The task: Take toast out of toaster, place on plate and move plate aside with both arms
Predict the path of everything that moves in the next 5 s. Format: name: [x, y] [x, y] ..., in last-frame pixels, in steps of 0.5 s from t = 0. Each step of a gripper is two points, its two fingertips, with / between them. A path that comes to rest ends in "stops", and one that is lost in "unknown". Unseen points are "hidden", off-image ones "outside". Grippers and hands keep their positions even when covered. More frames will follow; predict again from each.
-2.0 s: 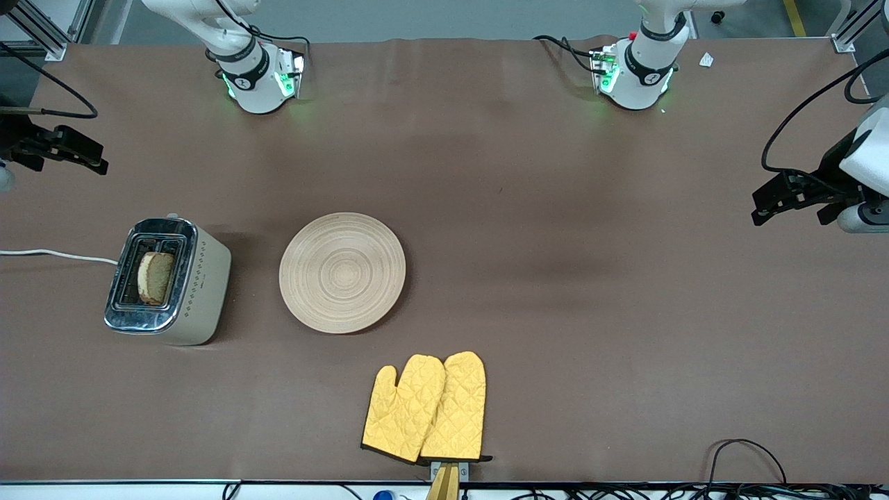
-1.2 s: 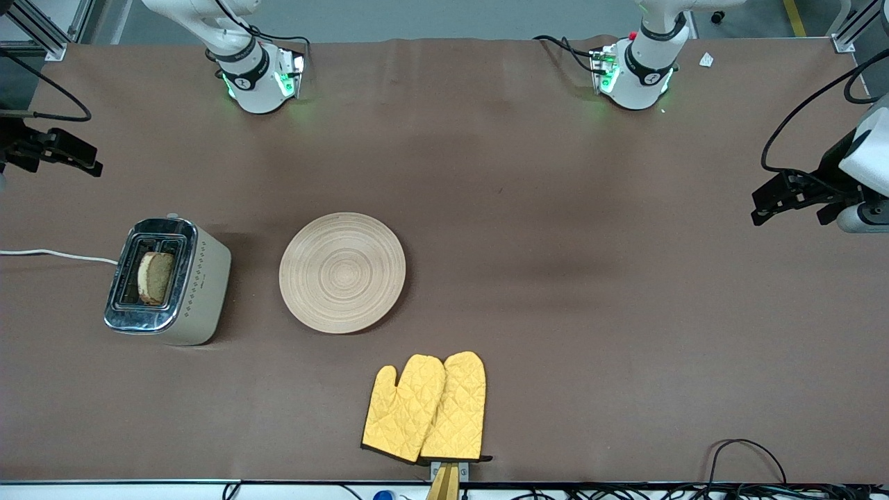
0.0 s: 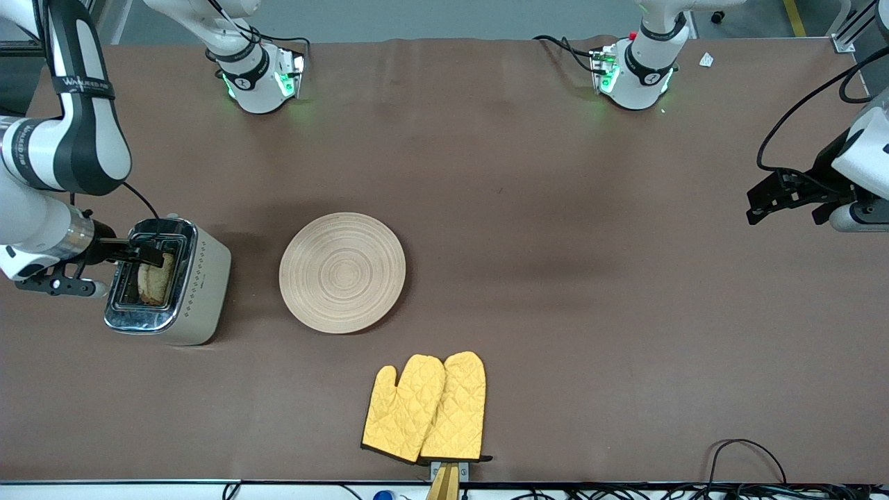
slice of toast: [157, 278] [157, 278] [156, 277] [152, 274] [172, 268] [250, 277] [295, 275] [320, 261] [335, 256] stops
robot's right gripper: [114, 258]/[158, 263] [125, 263]/[159, 265] [141, 266]/[155, 267] [133, 261]/[137, 262] [149, 247]/[152, 247] [226, 262]/[229, 262] [279, 263]/[281, 263] [304, 250]/[306, 250] [320, 245]/[322, 245] [324, 244]/[326, 244] [316, 243]/[318, 242]

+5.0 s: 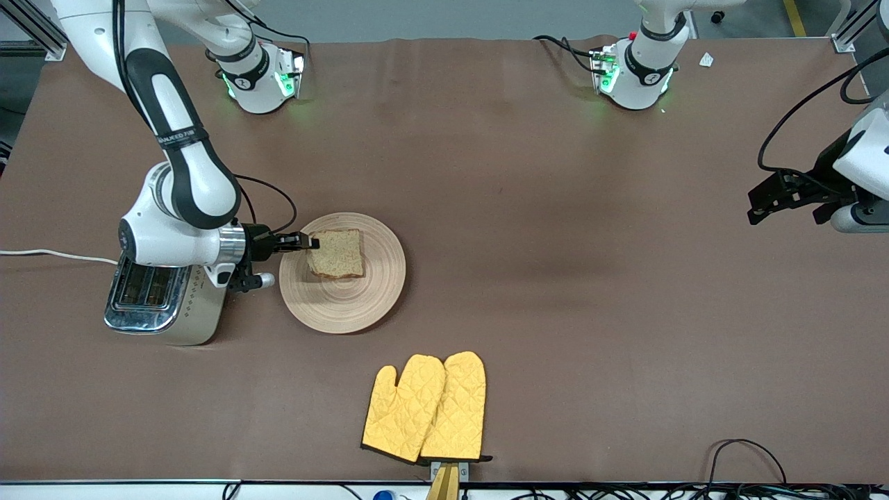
robot's left gripper: [753, 219]/[813, 219] [753, 219]/[813, 219] [753, 219]/[813, 219] [753, 219]/[813, 219] [738, 215]/[797, 216] [679, 220]/[720, 224] [539, 272]/[570, 273] [439, 287]/[465, 289] [399, 284]/[425, 286] [382, 273]/[408, 277] [376, 271]/[396, 274]
robot's right gripper: [317, 243]/[319, 243] [313, 239]/[315, 238] [301, 240]/[305, 239] [286, 244]/[308, 238] [269, 248]/[300, 240] [192, 251]/[233, 244] [56, 216]/[109, 211] [6, 185]/[68, 179] [18, 182]/[79, 177] stops

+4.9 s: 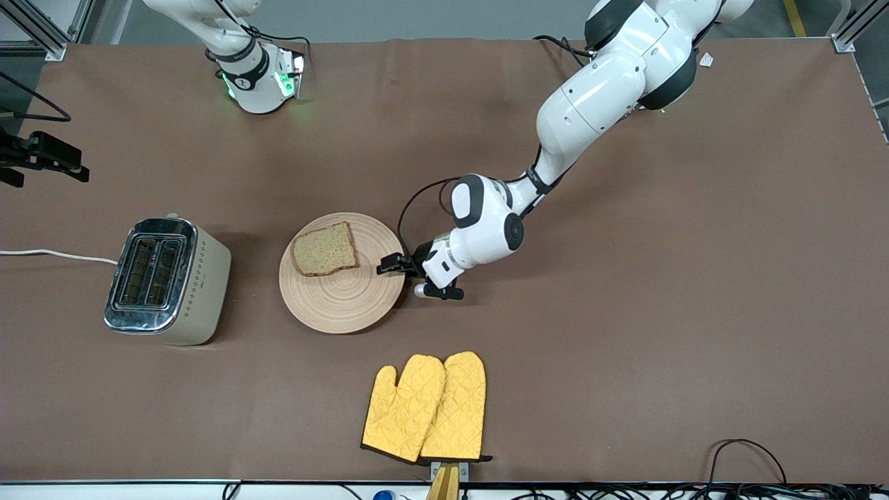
slice of toast: [324, 250] [320, 252] [338, 267] [389, 273] [491, 269] [575, 266] [601, 266] stops
round wooden plate: [342, 272] [338, 273] [356, 289] [410, 297] [510, 293] [596, 289] [622, 288] stops
robot's left gripper: [376, 271]/[399, 274] [381, 274]/[385, 275] [398, 291]/[401, 292] [458, 305]/[460, 306] [565, 308]/[566, 309] [660, 301]/[660, 302] [675, 300]/[676, 301] [707, 299]/[715, 307] [756, 300]/[778, 318] [729, 284]/[770, 303] [744, 240]/[802, 257]

